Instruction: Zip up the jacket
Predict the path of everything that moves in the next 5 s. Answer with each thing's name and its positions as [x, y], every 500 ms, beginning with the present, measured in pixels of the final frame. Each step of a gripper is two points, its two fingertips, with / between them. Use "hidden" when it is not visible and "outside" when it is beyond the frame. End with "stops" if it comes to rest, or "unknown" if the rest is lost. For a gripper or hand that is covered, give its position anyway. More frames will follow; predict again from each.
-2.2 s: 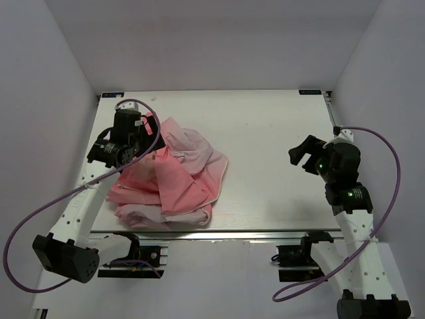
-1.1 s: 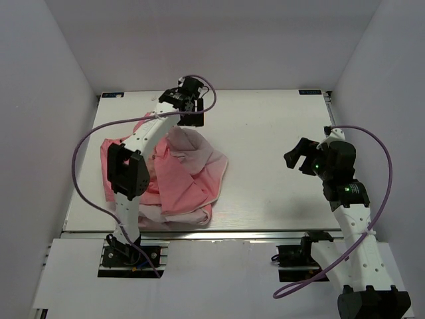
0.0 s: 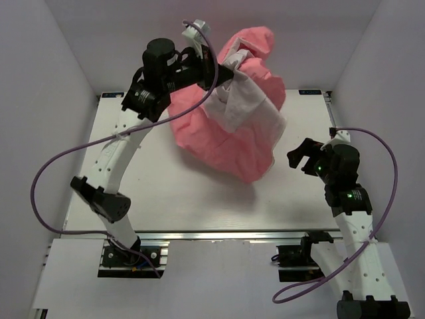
pink hooded jacket: [230, 110] [229, 131] [222, 150] [222, 150] [223, 149] [226, 132] [227, 121] [226, 160] [226, 163] [226, 161] [227, 154]
robot's left gripper: [231, 72]/[231, 72] [163, 145]/[176, 141] [150, 151]/[172, 144] [172, 167]/[190, 162] [185, 161]/[185, 161] [173, 117]/[173, 117] [133, 84]/[133, 84] [180, 108]/[199, 104] [179, 125]/[198, 124] [197, 175]/[215, 175] [198, 162]/[215, 159]
robot's right gripper: [289, 153]/[308, 158] [289, 153]/[308, 158] [247, 168]/[265, 161] [223, 162]/[238, 154] [226, 150]/[226, 150] [260, 98]/[260, 98] [365, 2]/[365, 2] [273, 62]/[273, 62] [265, 103]/[286, 106] [267, 190]/[287, 194] [284, 159]/[288, 161]

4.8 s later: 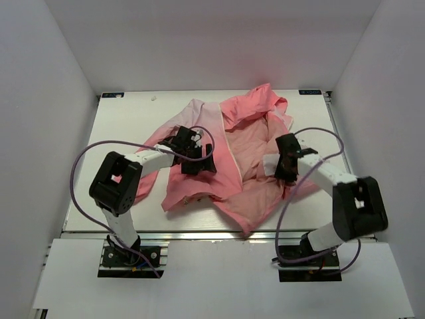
pink hooded jacket: [226, 158] [228, 145] [230, 137] [230, 137] [232, 139] [231, 141] [231, 142] [231, 142] [231, 142] [232, 143] [230, 146]
robot's left gripper: [197, 173]/[214, 171] [196, 148]/[213, 145] [190, 150]/[207, 148] [181, 162]/[198, 159] [177, 164]/[195, 161] [170, 170]/[189, 165] [209, 172]/[225, 176] [226, 183]/[238, 186] [233, 187]/[233, 187] [230, 195]/[230, 195] [225, 200]/[225, 200]
robot's right gripper: [279, 178]/[284, 179] [280, 132]/[297, 137] [266, 173]/[282, 179] [277, 173]/[277, 173] [263, 156]/[266, 156] [230, 174]/[248, 168] [287, 130]/[303, 140] [286, 106]/[298, 116] [270, 114]/[276, 118] [290, 103]/[290, 103] [259, 85]/[259, 86]

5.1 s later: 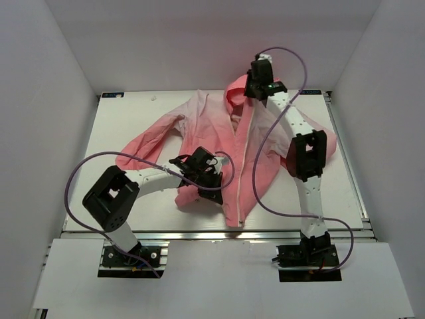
robot's left gripper: [222, 203]/[222, 203] [202, 183]/[221, 187] [186, 168]/[206, 166] [184, 179]/[204, 177] [172, 182]/[191, 177] [166, 180]/[185, 173] [166, 180]/[185, 173] [165, 183]/[184, 175] [159, 187]/[178, 178] [166, 185]/[186, 178] [203, 174]/[223, 173]
robot's right gripper: [247, 91]/[252, 92] [233, 96]/[252, 94] [230, 177]/[247, 175] [230, 208]/[231, 208] [269, 177]/[269, 177] [203, 217]/[214, 207] [210, 207]/[228, 200] [209, 218]/[228, 213] [221, 216]/[226, 214] [247, 206]/[247, 206] [269, 198]/[269, 198]

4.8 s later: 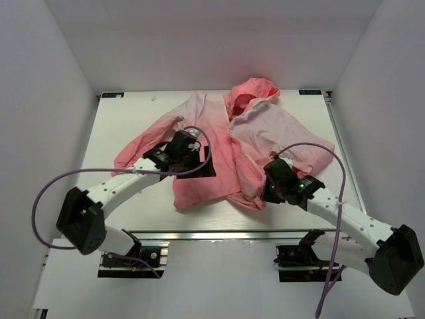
robot's left gripper: [194, 175]/[214, 174] [219, 173]/[240, 175] [228, 179]/[248, 184] [232, 181]/[252, 186] [229, 178]/[233, 179] [188, 174]/[188, 174] [167, 184]/[177, 183] [222, 165]/[243, 167] [228, 181]/[245, 183] [227, 184]/[237, 183] [230, 183]/[230, 183]
robot's right gripper: [262, 197]/[262, 197] [274, 198]/[274, 198] [273, 199]/[273, 199] [272, 197]/[272, 197] [273, 197]/[273, 197] [273, 199]/[273, 199] [268, 198]/[268, 198] stops

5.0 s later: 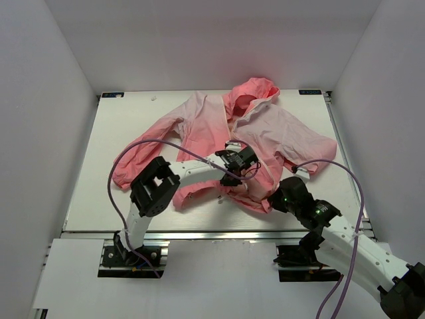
robot's left gripper: [230, 183]/[230, 183] [220, 181]/[220, 181] [208, 198]/[218, 201] [206, 202]/[221, 207] [205, 200]/[219, 204] [207, 196]/[221, 199] [217, 196]/[220, 196] [209, 198]/[209, 198] [215, 168]/[216, 168] [207, 189]/[207, 189] [201, 205]/[202, 206]
robot's right gripper: [269, 198]/[269, 198] [261, 199]/[261, 199] [254, 198]/[254, 198] [252, 199]/[252, 199] [252, 199]/[252, 199] [255, 198]/[255, 198] [258, 198]/[258, 198] [253, 192]/[253, 192] [237, 179]/[237, 179] [245, 177]/[245, 177] [266, 186]/[266, 186]

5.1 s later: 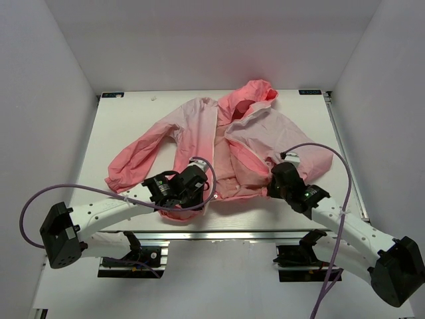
robot's left gripper: [201, 205]/[202, 205] [199, 204]/[202, 204] [196, 214]/[196, 214] [217, 181]/[217, 181] [229, 165]/[229, 165] [229, 165]/[229, 165] [225, 165]/[225, 165] stops
robot's right gripper: [269, 186]/[269, 186] [282, 183]/[282, 183] [279, 179]/[279, 179] [252, 175]/[252, 175] [245, 184]/[245, 184] [233, 178]/[233, 178] [234, 176]/[234, 176] [233, 175]/[233, 175] stops

